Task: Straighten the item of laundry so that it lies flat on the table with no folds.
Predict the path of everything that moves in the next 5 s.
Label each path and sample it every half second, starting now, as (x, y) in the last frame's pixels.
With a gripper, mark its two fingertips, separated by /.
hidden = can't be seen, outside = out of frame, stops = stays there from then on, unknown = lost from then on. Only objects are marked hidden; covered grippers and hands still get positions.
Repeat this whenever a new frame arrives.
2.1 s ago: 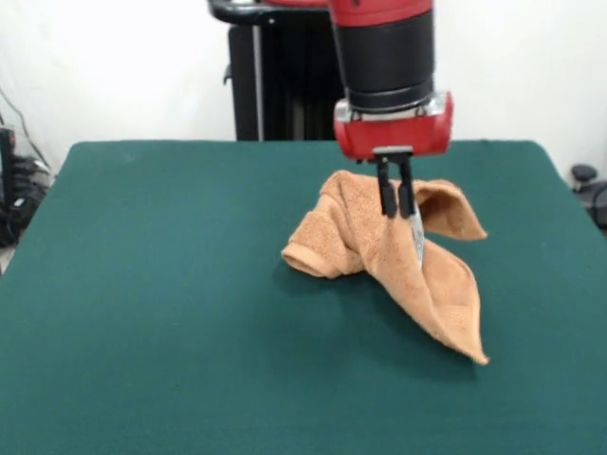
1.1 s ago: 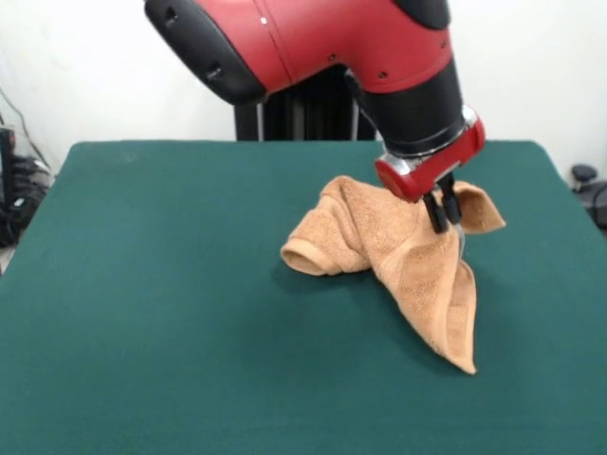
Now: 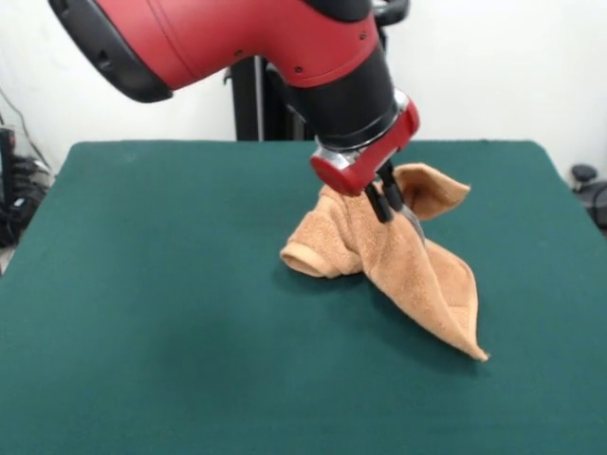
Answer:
orange towel: (388, 246) (385, 244) (380, 243) (367, 251) (347, 264) (322, 270) (296, 268) (293, 255) (293, 244) (276, 233) (241, 227)
gripper: (400, 211)/(400, 211) (384, 213)/(384, 213) (373, 206)/(373, 206) (344, 212)/(344, 212) (307, 226)/(307, 226) (271, 215)/(271, 215) (237, 181)/(237, 181) (248, 155)/(248, 155) (285, 134)/(285, 134) (271, 125)/(271, 125) (219, 116)/(219, 116)

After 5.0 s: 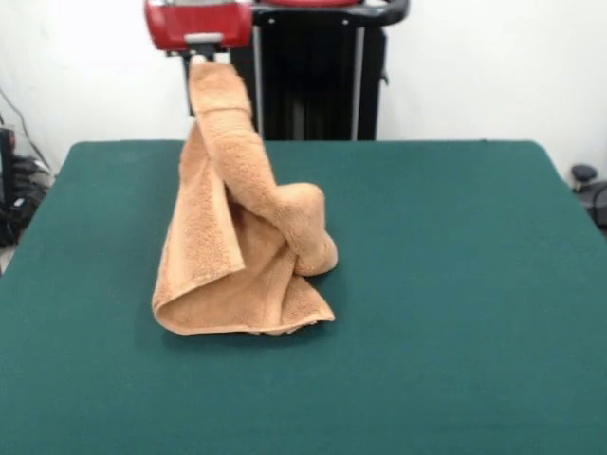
orange towel: (241, 227) (218, 227) (226, 233) (231, 234) (216, 227) (208, 232) (203, 240) (196, 245) (188, 248) (179, 250) (167, 257)
gripper: (219, 116)/(219, 116) (175, 112)/(175, 112) (207, 127)/(207, 127) (237, 132)/(237, 132) (183, 121)/(183, 121) (161, 135)/(161, 135) (168, 157)/(168, 157) (156, 171)/(156, 171) (127, 174)/(127, 174) (109, 178)/(109, 178) (81, 190)/(81, 190)

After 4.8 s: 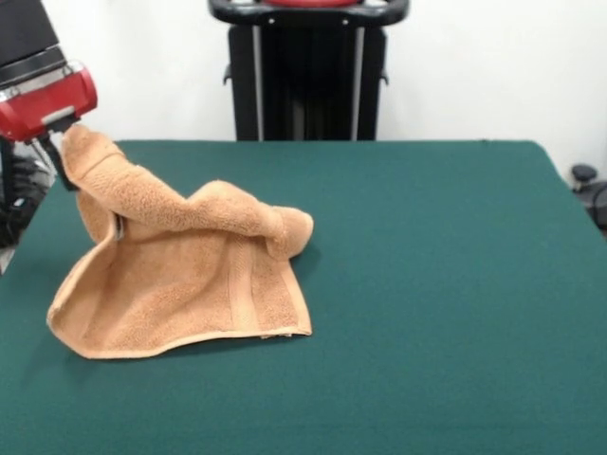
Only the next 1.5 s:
orange towel: (174, 252) (162, 263) (162, 272) (165, 274)
gripper: (96, 182)/(96, 182) (64, 204)/(64, 204) (45, 231)/(45, 231) (56, 244)/(56, 244)

